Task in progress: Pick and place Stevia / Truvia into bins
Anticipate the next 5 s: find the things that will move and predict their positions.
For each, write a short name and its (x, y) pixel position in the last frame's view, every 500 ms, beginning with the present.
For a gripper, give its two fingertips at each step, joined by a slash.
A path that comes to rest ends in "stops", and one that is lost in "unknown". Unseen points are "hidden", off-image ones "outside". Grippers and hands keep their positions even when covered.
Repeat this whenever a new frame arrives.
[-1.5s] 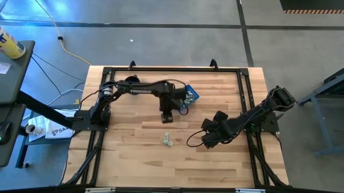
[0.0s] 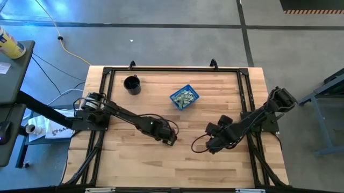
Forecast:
robot's left gripper: (162, 136)/(168, 139) (163, 136)/(169, 140) (171, 121)/(172, 122) (182, 97)/(183, 98) (184, 96)/(185, 99) (172, 118)/(173, 124) (166, 136)/(168, 142) (167, 139)/(170, 145) (170, 133)/(170, 133) (185, 104)/(185, 104) (182, 98)/(185, 100)
robot's right gripper: (212, 136)/(217, 126) (213, 137)/(218, 126) (213, 137)/(219, 127) (211, 140)/(219, 131) (211, 140)/(218, 131) (205, 143)/(209, 132) (205, 143)/(208, 132) (208, 147)/(212, 135) (208, 146)/(211, 134) (209, 139)/(215, 128) (209, 138)/(215, 128)

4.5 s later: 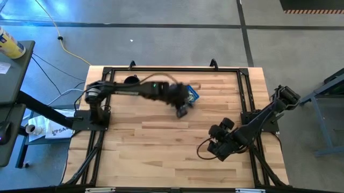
robot's left gripper: (185, 104)/(185, 104) (182, 98)/(185, 100) (178, 95)/(180, 101) (175, 106)/(175, 109) (154, 115)/(154, 115) (135, 114)/(135, 115) (128, 116)/(128, 117) (134, 109)/(134, 110) (133, 103)/(133, 104) stops
robot's right gripper: (209, 139)/(215, 128) (209, 138)/(215, 128) (208, 135)/(214, 125) (204, 112)/(208, 101) (225, 97)/(227, 87) (228, 98)/(226, 87) (223, 103)/(221, 93) (222, 106)/(221, 95) (215, 106)/(217, 96) (212, 109)/(215, 99) (212, 110)/(214, 100)

